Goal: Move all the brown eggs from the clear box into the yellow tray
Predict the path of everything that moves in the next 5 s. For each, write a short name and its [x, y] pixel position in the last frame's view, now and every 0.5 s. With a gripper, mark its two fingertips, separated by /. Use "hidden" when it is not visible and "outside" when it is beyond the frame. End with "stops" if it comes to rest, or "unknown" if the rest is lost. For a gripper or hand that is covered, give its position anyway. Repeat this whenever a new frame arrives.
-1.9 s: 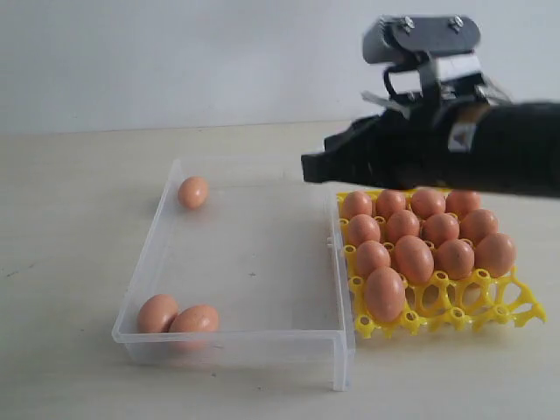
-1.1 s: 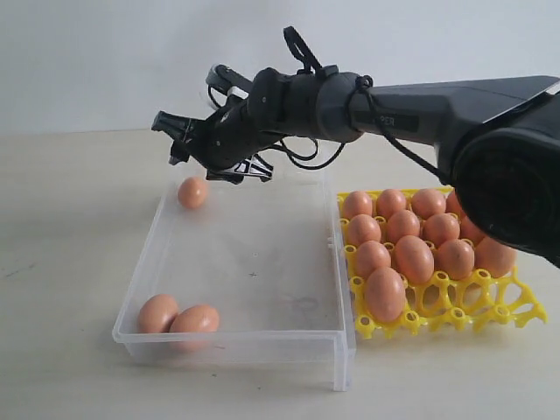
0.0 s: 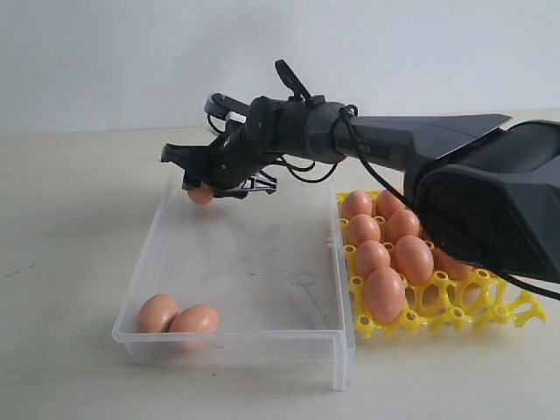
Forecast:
brown egg: [200, 190] [271, 103] [368, 155] [462, 226] [443, 261] [426, 276] [421, 288] stops
robot's right gripper: [186, 183]/[216, 192] [244, 105]/[281, 108] [416, 207]/[462, 196] [436, 238]/[483, 230] [420, 271]/[463, 263] [405, 284]/[447, 274] [399, 287]/[454, 272] [444, 159]/[451, 156] [293, 205]/[294, 205] [177, 307]/[229, 309] [167, 323]/[218, 330]

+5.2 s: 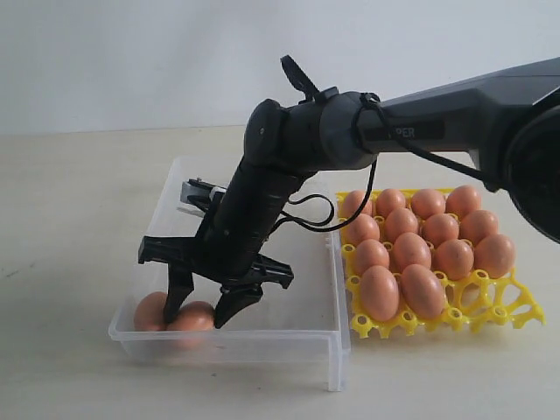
brown egg: [191, 324] [207, 303] [212, 311] [205, 314] [198, 312] [208, 304] [215, 300] [210, 294] [413, 190] [476, 239] [482, 262]
robot's right gripper: [167, 318]/[215, 325] [184, 294]/[224, 293] [216, 302]/[218, 302] [213, 253]/[237, 241] [213, 262]/[256, 243] [192, 282]/[232, 256] [189, 301]/[227, 273] [188, 313]/[225, 292] [378, 207]/[424, 184] [459, 251]/[513, 235] [457, 268]/[508, 255]

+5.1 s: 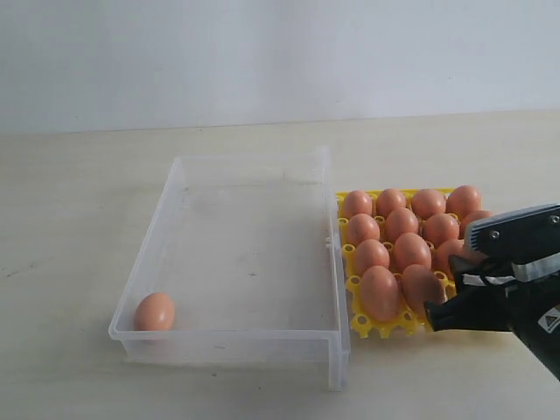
brown egg: [480, 265] [464, 287] [471, 289] [478, 291] stops
brown egg: [154, 314] [154, 314] [154, 314] [154, 314] [154, 314] [154, 314] [153, 315] [167, 297] [364, 174] [528, 230] [537, 248]
robot's right gripper: [452, 263]/[503, 251] [439, 282]/[486, 267] [446, 286]/[511, 268] [415, 145]/[416, 145] [275, 229]/[278, 227] [150, 289]/[202, 288] [136, 292]/[188, 298] [129, 313]/[172, 315] [331, 188]/[372, 186] [497, 234]/[547, 240] [537, 259]/outside

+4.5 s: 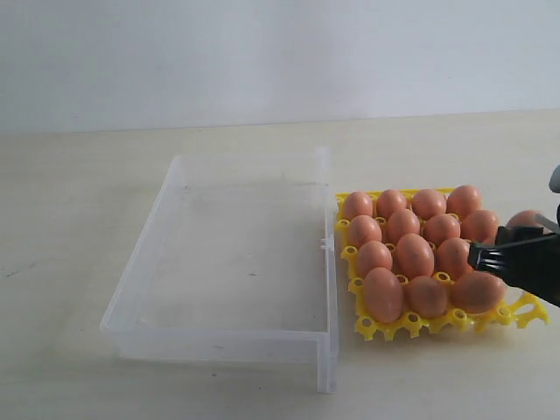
brown egg: [426, 296] [426, 296] [426, 296] [427, 295] [428, 295] [428, 295] [427, 294] [424, 292] [414, 291] stops
brown egg: [478, 291] [478, 291] [478, 291] [476, 290] [476, 288] [478, 288] [476, 288] [467, 287] [456, 286] stops
brown egg: [528, 230] [537, 248] [544, 261] [525, 251] [526, 247] [539, 250] [538, 256] [514, 269] [502, 282] stops
yellow egg tray: [434, 264] [434, 264] [434, 264] [433, 264] [433, 263] [433, 263] [433, 263] [430, 262] [423, 260] stops
robot's right gripper: [497, 234]/[547, 240] [537, 259]/outside [522, 272]/outside [491, 256]/[540, 254] [501, 240]/[550, 251] [522, 265]/outside [513, 251]/outside [491, 271]/[537, 281] [477, 267]/[535, 278] outside outside

